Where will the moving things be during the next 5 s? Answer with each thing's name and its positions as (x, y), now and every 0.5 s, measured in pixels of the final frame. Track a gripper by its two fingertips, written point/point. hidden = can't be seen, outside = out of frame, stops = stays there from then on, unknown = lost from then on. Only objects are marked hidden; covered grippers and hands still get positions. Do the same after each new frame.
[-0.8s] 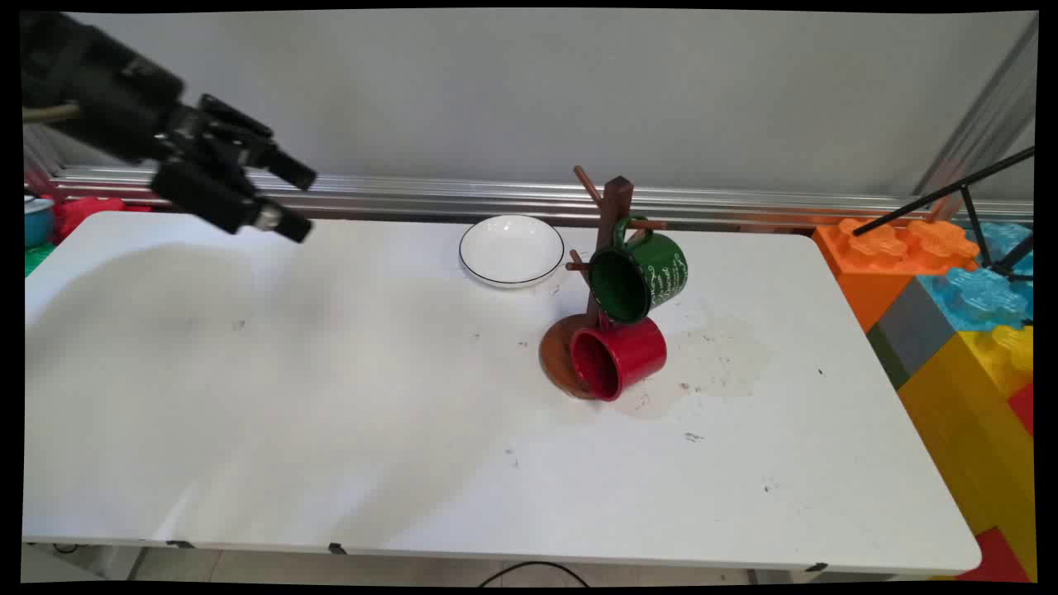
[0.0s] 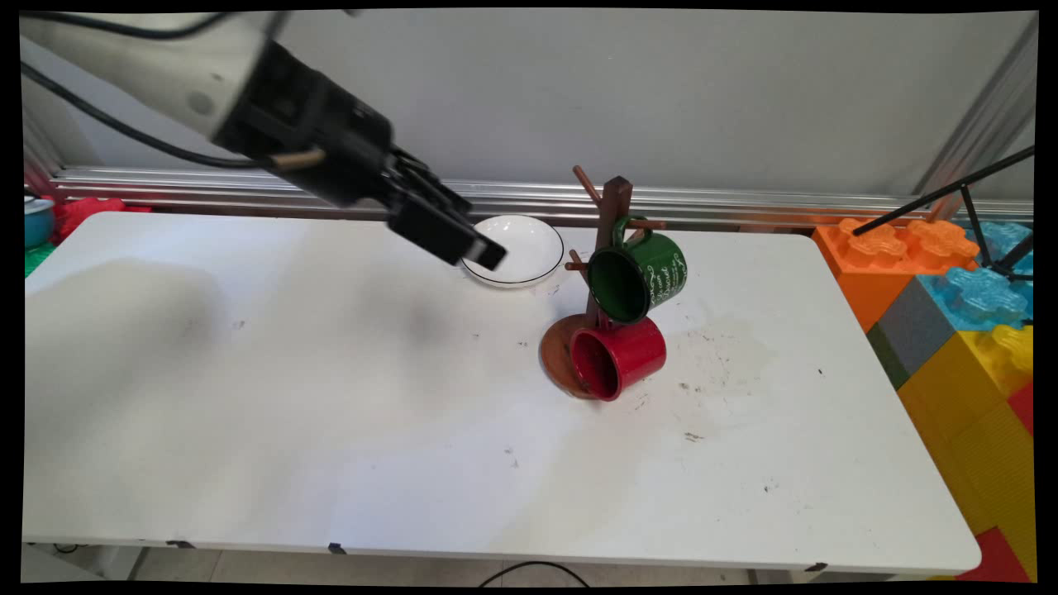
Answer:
green mug with white lettering: (640, 273) (640, 273) (640, 273) (640, 273) (640, 273) (640, 273) (640, 273) (649, 270) (650, 271) (656, 272) (668, 270)
robot gripper: (501, 258)/(469, 208) (554, 277)/(524, 228) (607, 297)/(578, 248) (654, 313)/(624, 265) (672, 318)/(639, 269) (691, 324)/(654, 272) (699, 324)/(661, 273) (678, 296)/(671, 285) (676, 295)/(671, 287) (684, 297)/(679, 289) (696, 296)/(691, 288)

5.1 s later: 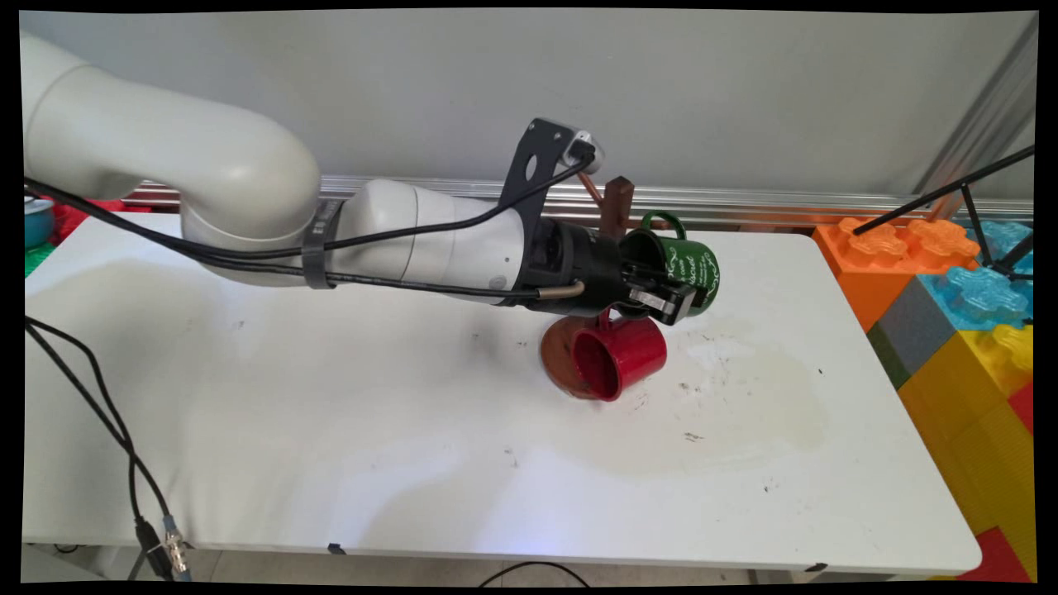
green mug with white lettering: (671, 269) (662, 280) (652, 291) (609, 298) (544, 302) (483, 313) (469, 323) (455, 333) (444, 339) (444, 332) (441, 328)
robot gripper: (699, 296)/(694, 288) (688, 310)/(683, 302) (676, 325)/(672, 317) (629, 335)/(626, 327) (554, 344)/(553, 335) (483, 355)/(484, 347) (465, 360)/(467, 352) (448, 366)/(449, 358) (434, 368)/(436, 360) (431, 358)/(434, 351) (428, 353)/(431, 346)

